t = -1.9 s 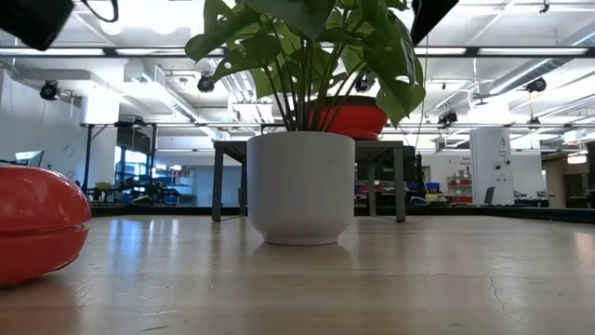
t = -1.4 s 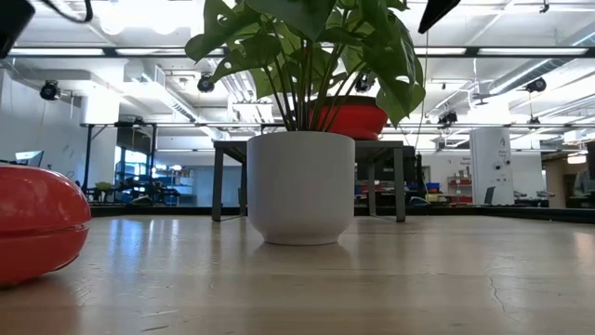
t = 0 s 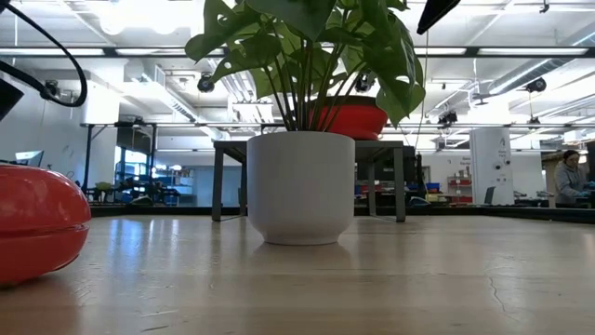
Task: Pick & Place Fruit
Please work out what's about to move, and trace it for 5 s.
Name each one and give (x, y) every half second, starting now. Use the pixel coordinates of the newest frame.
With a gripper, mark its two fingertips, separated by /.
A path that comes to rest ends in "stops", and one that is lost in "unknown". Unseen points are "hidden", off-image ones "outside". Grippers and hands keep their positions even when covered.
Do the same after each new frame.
round yellow-green fruit: hidden hidden hidden (124, 20) (153, 2) hidden hidden hidden hidden hidden hidden
robot's left gripper: outside outside (53, 88)/(51, 71) outside outside outside outside outside (333, 2)/outside (341, 12)/outside (318, 48)/(330, 34)
robot's right gripper: (422, 27)/(420, 34) (422, 27)/(420, 34) (421, 26)/(419, 34) (397, 11)/(400, 21) outside/(384, 2) (389, 5)/(382, 16) (393, 4)/(389, 0) (399, 6)/outside (407, 9)/(404, 2) outside/(409, 0) (406, 21)/(404, 16)

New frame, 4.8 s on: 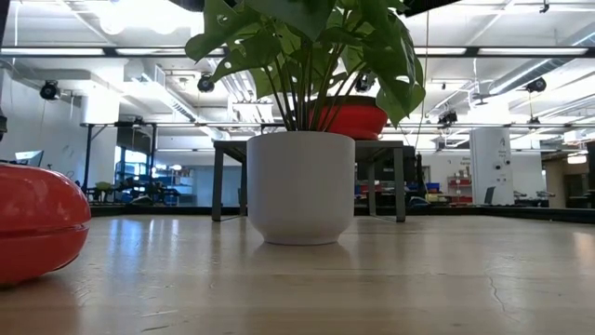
robot's left gripper: (328, 23)/(339, 5) (322, 76)/(334, 65) (322, 81)/(334, 72) (318, 80)/(334, 67) (268, 43)/(277, 30) outside outside outside outside outside outside
robot's right gripper: (406, 13)/(398, 13) (412, 13)/(412, 10) (418, 10)/(418, 8) (418, 12)/(418, 9) (422, 17)/(425, 12) (426, 24)/(429, 20) stops

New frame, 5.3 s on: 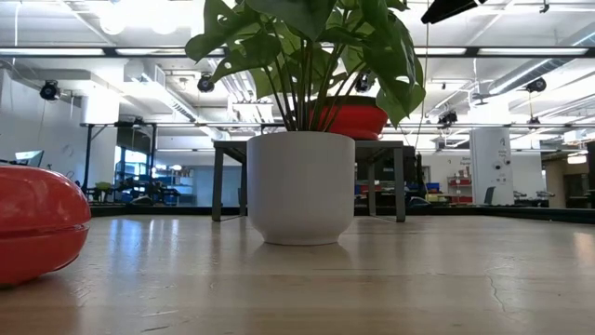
robot's left gripper: outside outside outside outside outside (93, 127)/(94, 122) (225, 40)/(230, 31) outside (311, 51)/(319, 48) (314, 73)/(322, 72) (313, 80)/(321, 80)
robot's right gripper: (423, 21)/(431, 22) (423, 21)/(431, 22) (423, 21)/(431, 22) (423, 22)/(431, 22) (424, 22)/(430, 22) (426, 25)/(432, 25) (426, 26)/(432, 25) (435, 21)/(443, 22) stops

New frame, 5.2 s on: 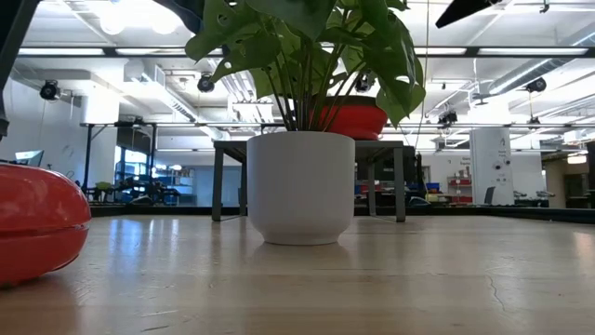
large glossy red fruit: (19, 223) (19, 223) (19, 223) (19, 223) (19, 223) (19, 223) (19, 223) (18, 223) (23, 224) (22, 224) (52, 157)
robot's left gripper: (311, 85)/(320, 84) (304, 78)/(316, 77) (273, 42)/(281, 37) outside outside (128, 23)/outside (80, 87)/outside (74, 137)/outside (63, 210)/outside (76, 206)/outside (76, 207)/outside

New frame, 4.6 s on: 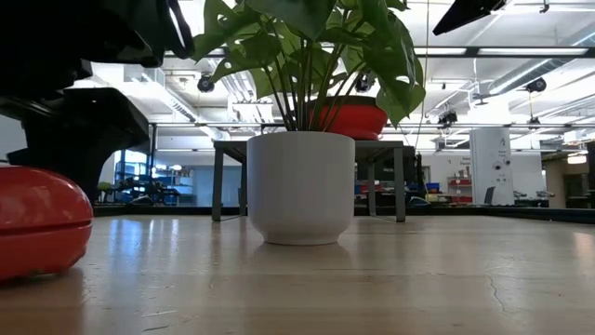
large glossy red fruit: (21, 223) (60, 141) (99, 59) (122, 9) hidden hidden hidden hidden hidden hidden hidden
robot's left gripper: (76, 206)/outside (65, 208)/outside (63, 71)/outside outside outside outside outside outside outside stops
robot's right gripper: (434, 33)/(443, 31) (434, 33)/(443, 32) (431, 31)/(440, 31) (406, 30)/(408, 32) outside outside outside outside outside outside outside

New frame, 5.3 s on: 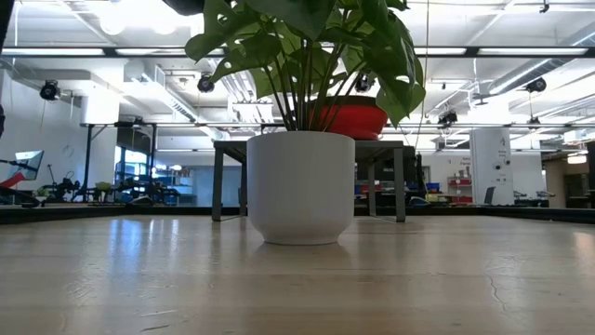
robot's left gripper: outside outside outside outside (298, 4)/outside outside outside outside outside (223, 8)/outside (204, 1)/outside
robot's right gripper: outside outside outside (347, 20)/(356, 16) (343, 61)/(352, 63) (336, 87)/(343, 90) (334, 105)/(343, 107) (328, 81)/(338, 84) (347, 42)/(351, 49) (390, 29)/(390, 32) (417, 42)/(417, 42)

